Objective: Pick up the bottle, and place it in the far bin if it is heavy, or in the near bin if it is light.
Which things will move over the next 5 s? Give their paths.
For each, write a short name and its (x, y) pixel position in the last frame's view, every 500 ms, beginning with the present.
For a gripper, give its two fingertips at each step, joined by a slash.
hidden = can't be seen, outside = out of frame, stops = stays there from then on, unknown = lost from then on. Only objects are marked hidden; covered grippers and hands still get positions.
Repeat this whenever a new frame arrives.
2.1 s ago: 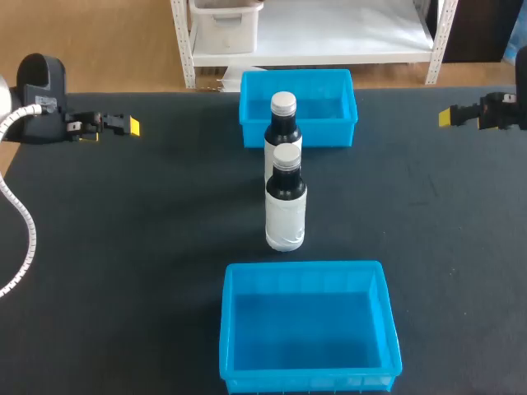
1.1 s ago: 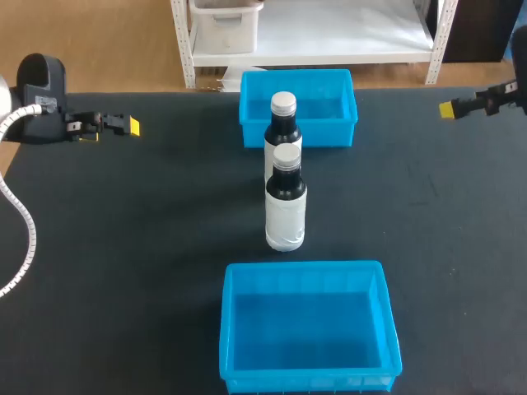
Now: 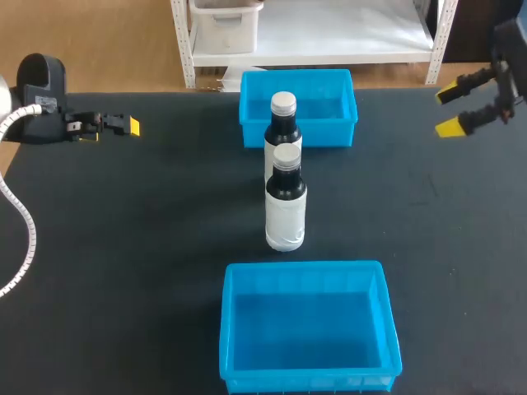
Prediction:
dark bottle with white label and cap: (286, 201) (286, 201) (286, 201) (286, 201) (286, 201) (286, 201) (286, 201) (286, 201) (287, 201) (289, 202) (305, 190)
robot's right gripper: (438, 131)/(438, 101) (388, 154)/(386, 120) (342, 182)/(338, 145) (307, 190)/(304, 154) (289, 194)/(287, 158) (280, 195)/(277, 161) (279, 192)/(276, 163) (277, 189)/(275, 167) (277, 185)/(275, 168) (277, 185)/(275, 169) (296, 171)/(293, 155)

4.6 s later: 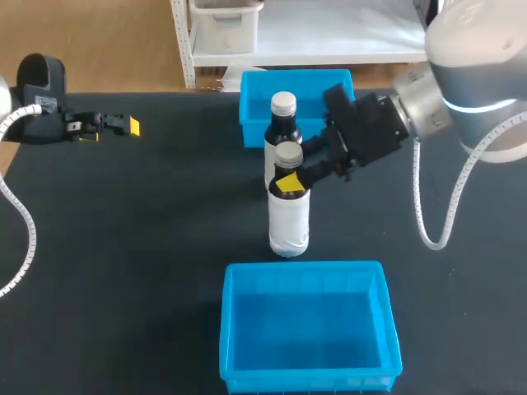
dark bottle with white label and cap: (289, 202) (313, 185) (356, 165) (400, 157) (420, 117) (390, 72) (339, 51) (294, 54) (275, 67) (269, 77) (269, 81)
robot's right gripper: (279, 185)/(277, 169) (303, 165)/(300, 149) (347, 144)/(346, 128) (393, 138)/(392, 122) (422, 94)/(423, 80) (382, 45)/(384, 32) (326, 21)/(327, 9) (283, 34)/(285, 23) (264, 48)/(267, 36) (255, 59)/(260, 47) (258, 64)/(265, 53)

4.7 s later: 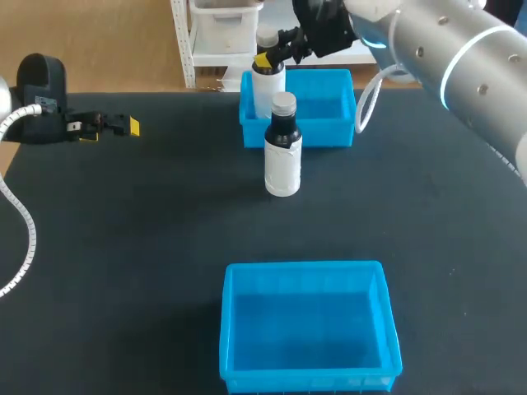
robot's right gripper: (257, 61)/(263, 50) (259, 64)/(266, 53) (270, 65)/(286, 45) (335, 73)/(338, 56) (390, 83)/(379, 66) (382, 124)/(363, 107) (354, 128)/(344, 104) (328, 132)/(329, 102) (316, 133)/(316, 103) (295, 136)/(294, 107) (283, 140)/(281, 111)

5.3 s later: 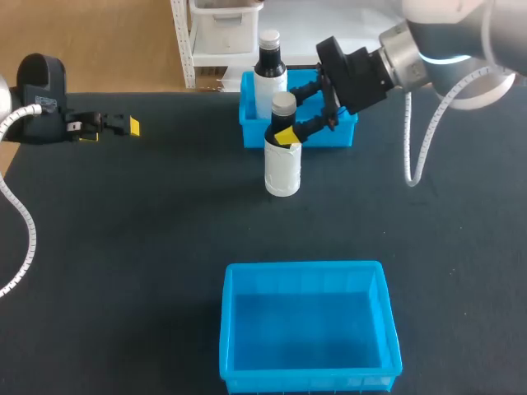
dark bottle with white label and cap: (283, 147) (283, 147) (284, 147) (318, 132) (371, 119) (417, 117) (402, 156) (329, 231) (294, 274) (280, 289) (277, 291)
robot's right gripper: (278, 139)/(276, 111) (275, 136)/(275, 115) (276, 130)/(275, 117) (305, 112)/(305, 100) (367, 95)/(368, 83) (421, 84)/(420, 70) (399, 128)/(392, 109) (320, 220)/(311, 193) (286, 262)/(273, 237) (273, 283)/(259, 259) (272, 283)/(258, 260)

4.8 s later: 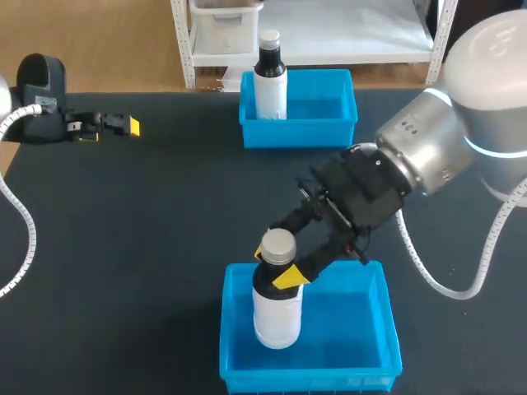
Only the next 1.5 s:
robot's right gripper: (273, 283)/(258, 259) (271, 284)/(257, 261) (280, 299)/(251, 253) (315, 271)/(288, 227)

